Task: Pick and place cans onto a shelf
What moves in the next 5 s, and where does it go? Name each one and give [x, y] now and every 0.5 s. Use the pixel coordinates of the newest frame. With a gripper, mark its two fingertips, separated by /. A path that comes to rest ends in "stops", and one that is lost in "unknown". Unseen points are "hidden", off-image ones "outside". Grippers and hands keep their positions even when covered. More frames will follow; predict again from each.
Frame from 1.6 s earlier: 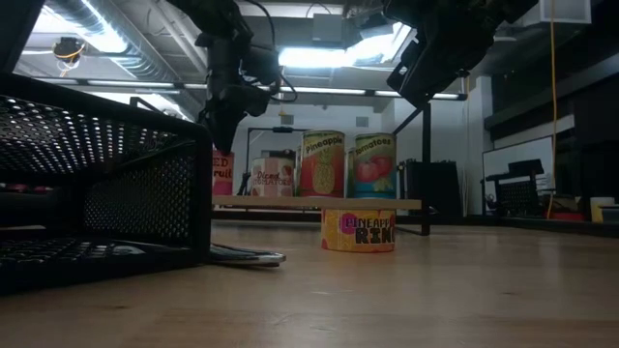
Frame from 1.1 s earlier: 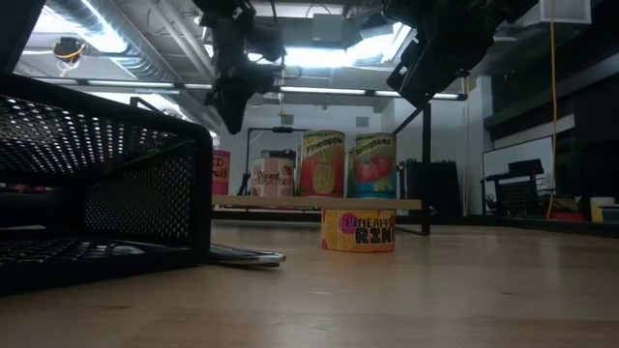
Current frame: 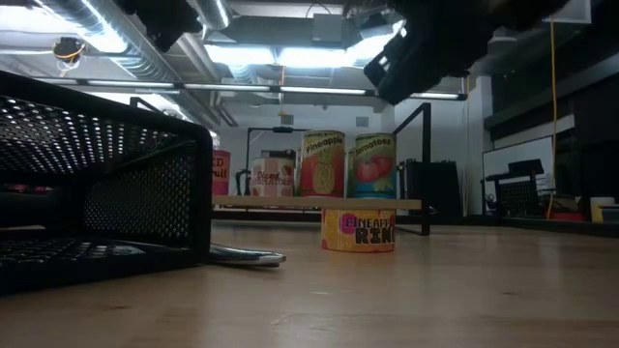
yellow pineapple rings can: [359, 230] [361, 230] [364, 230] [328, 179] [270, 85] [241, 79] [221, 116] [215, 156] [218, 167] [219, 168] [212, 174]
robot's left gripper: [202, 26]/[198, 18] [198, 31]/[192, 23] [195, 26]/[188, 17] [204, 23]/[199, 15] [206, 18]/[200, 11] outside stops
robot's right gripper: [390, 93]/[382, 99] [384, 198]/[376, 199] [382, 224]/[375, 224] [343, 178]/[343, 178] [256, 42]/[256, 43] [241, 35]/[241, 36] [216, 102]/[216, 102] [209, 147]/[209, 147] [212, 155]/[212, 155] stops

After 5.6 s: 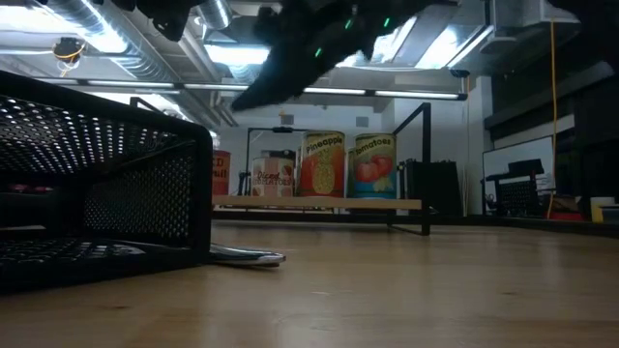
robot's left gripper: outside [191, 52]/[183, 42] [124, 132]/[117, 121] [111, 188]/[108, 186] [113, 222]/[111, 224] [134, 217]/[134, 218] [150, 205]/[149, 205] [166, 189]/[166, 189] [175, 184]/[175, 184] [151, 195]/[151, 195] [153, 197]/[152, 197]
robot's right gripper: [230, 109]/[230, 109] [303, 62]/[298, 65] [272, 70]/[267, 72] [220, 134]/[217, 135] [194, 200]/[194, 197] [191, 216]/[191, 214] [204, 231]/[204, 228] [215, 241]/[215, 238] [253, 233]/[251, 232] [219, 190]/[218, 189] [210, 207]/[209, 206]

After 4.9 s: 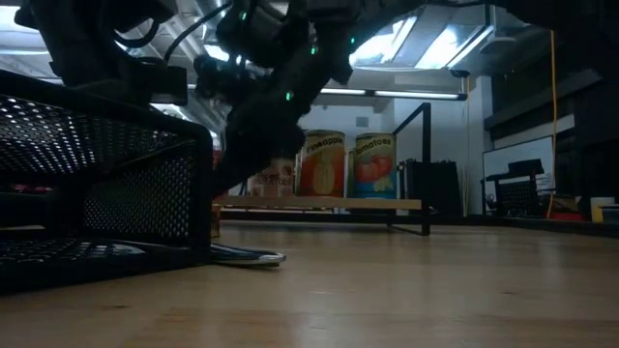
yellow pineapple rings can: [198, 221] [208, 221] [211, 221] [213, 221] [210, 221] [209, 221] [211, 219] [216, 216] [223, 215] hidden hidden
robot's left gripper: [152, 197]/[152, 197] [152, 197]/[152, 197] [152, 197]/[152, 197] [156, 196]/[155, 196] [162, 192]/[162, 192] [155, 199]/[155, 199] [168, 230]/[168, 230] [185, 204]/[185, 204] [216, 183]/[216, 183] [198, 195]/[198, 195] [172, 207]/[172, 207]
robot's right gripper: [205, 197]/[204, 196] [218, 213]/[217, 212] [214, 210]/[214, 209] [217, 186]/[216, 186] [238, 208]/[236, 207] [244, 222]/[242, 221] [233, 213]/[232, 212] [236, 215]/[235, 214] [236, 214]/[235, 213] [247, 207]/[246, 206] [243, 214]/[243, 213]

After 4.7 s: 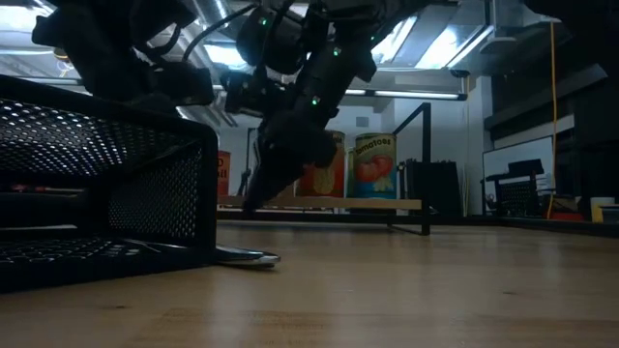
yellow pineapple rings can: hidden hidden hidden hidden hidden hidden hidden [213, 190] [259, 136] [307, 82] [314, 71]
robot's left gripper: [195, 197]/[195, 197] [160, 211]/[159, 212] [176, 197]/[173, 198] [179, 189]/[174, 189] [170, 203]/[163, 203] [167, 216]/[164, 217] [174, 210]/[174, 211] [205, 182]/[205, 182] [262, 119]/[262, 119] [312, 55]/[312, 55] [319, 39]/[320, 39]
robot's right gripper: [246, 210]/[245, 209] [239, 212]/[239, 210] [239, 211]/[239, 210] [239, 211]/[239, 210] [239, 211]/[239, 210] [250, 210]/[249, 209] [275, 196]/[273, 195] [334, 158]/[332, 159] [358, 130]/[357, 134] [341, 92]/[339, 99] [342, 73]/[339, 80]

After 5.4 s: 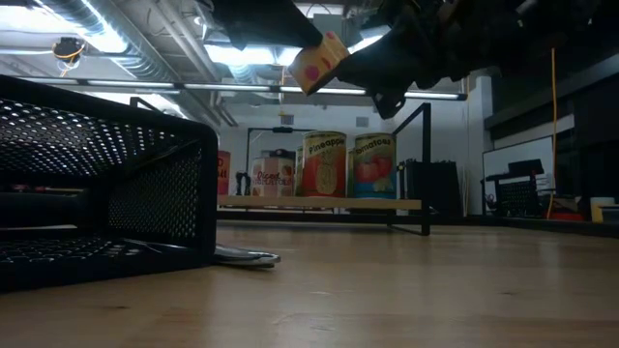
yellow pineapple rings can: [319, 63] [320, 63] [320, 63] [319, 61] [317, 60] [318, 63] [337, 101] [356, 138] [374, 176] [378, 188] [382, 200]
robot's left gripper: [319, 40]/[319, 39] [319, 40]/[319, 40] [319, 40]/[319, 40] [319, 39]/[319, 39] [318, 41]/[318, 41] [317, 45]/[318, 42] [304, 64]/[303, 60] [301, 78]/[301, 74] [297, 85]/[296, 82] stops
robot's right gripper: [340, 69]/[337, 76] [342, 79]/[338, 89] [344, 69]/[336, 92] [332, 43]/[325, 67] [328, 55]/[327, 60] [329, 62]/[328, 63] [371, 150]/[370, 151] [412, 127]/[411, 127] [405, 186]/[403, 185] [417, 208]/[413, 207] [421, 229]/[417, 227]

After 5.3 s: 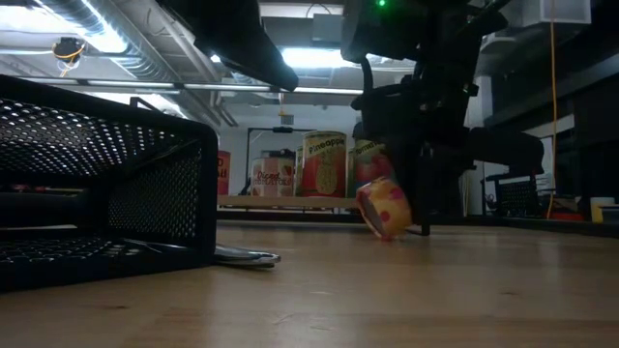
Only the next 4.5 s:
yellow pineapple rings can: [384, 208] [368, 218] [356, 226] [356, 226] [356, 226] [356, 226] [356, 226] [345, 225] [337, 222] [289, 122]
robot's left gripper: [297, 85]/[296, 82] [297, 85]/[296, 82] [297, 85]/[296, 82] [303, 84]/[303, 81] [346, 40]/[345, 35] [366, 118]/[366, 116] [355, 198]/[352, 199] [341, 212]/[338, 213] [341, 207]/[341, 208] [322, 86]/[322, 86]
robot's right gripper: [417, 225]/[408, 222] [419, 226]/[405, 220] [380, 190]/[367, 185] [397, 154]/[385, 152] [425, 117]/[414, 117] [450, 166]/[442, 165] [444, 182]/[436, 181] [442, 180]/[434, 180] [448, 168]/[439, 169] [457, 134]/[447, 137]

